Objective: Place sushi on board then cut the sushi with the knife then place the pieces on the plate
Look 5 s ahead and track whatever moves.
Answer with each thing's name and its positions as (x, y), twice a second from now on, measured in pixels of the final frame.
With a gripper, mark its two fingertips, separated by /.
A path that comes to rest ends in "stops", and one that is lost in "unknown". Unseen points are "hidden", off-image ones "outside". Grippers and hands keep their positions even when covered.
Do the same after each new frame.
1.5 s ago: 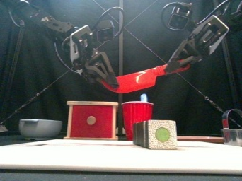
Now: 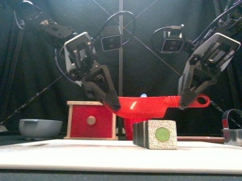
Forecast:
red plastic knife: (152, 106) (153, 110) (153, 112) (154, 118) (155, 126) (154, 116) (157, 104) (159, 107) (160, 110) (160, 117) (161, 125)
left gripper: (118, 111)/(115, 108) (119, 115)/(116, 113) (119, 115)/(116, 113) (119, 124)/(116, 121) (120, 134)/(117, 131) (121, 122)/(118, 120) (121, 109)/(117, 108) (120, 114)/(117, 112) (120, 115)/(117, 113) (119, 123)/(116, 121) (118, 131)/(115, 128)
right gripper: (183, 107)/(181, 107) (183, 112)/(180, 112) (184, 114)/(181, 115) (185, 120)/(182, 120) (184, 127)/(182, 127) (183, 118)/(180, 118) (189, 105)/(186, 106) (192, 107)/(188, 108) (194, 113)/(190, 113) (195, 120)/(192, 120) (197, 127)/(193, 127)

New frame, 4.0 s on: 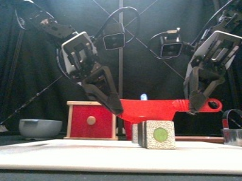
red plastic knife: (160, 110) (160, 117) (161, 124) (163, 127) (162, 102) (169, 102) (171, 104) (170, 102) (169, 106) (171, 117) (173, 128)
left gripper: (120, 115)/(117, 113) (119, 123)/(116, 120) (118, 131)/(115, 128) (117, 135)/(114, 132) (117, 109)/(114, 107) (121, 109)/(117, 108) (121, 112)/(117, 111) (121, 109)/(116, 109) (120, 113)/(116, 112) (119, 124)/(114, 122) (118, 135)/(113, 133)
right gripper: (194, 112)/(190, 113) (195, 120)/(192, 119) (197, 127)/(193, 126) (200, 130)/(196, 130) (199, 103)/(195, 104) (210, 102)/(205, 104) (212, 106)/(207, 108) (211, 104)/(206, 106) (210, 109)/(205, 110) (214, 121)/(209, 122) (219, 134)/(213, 134)

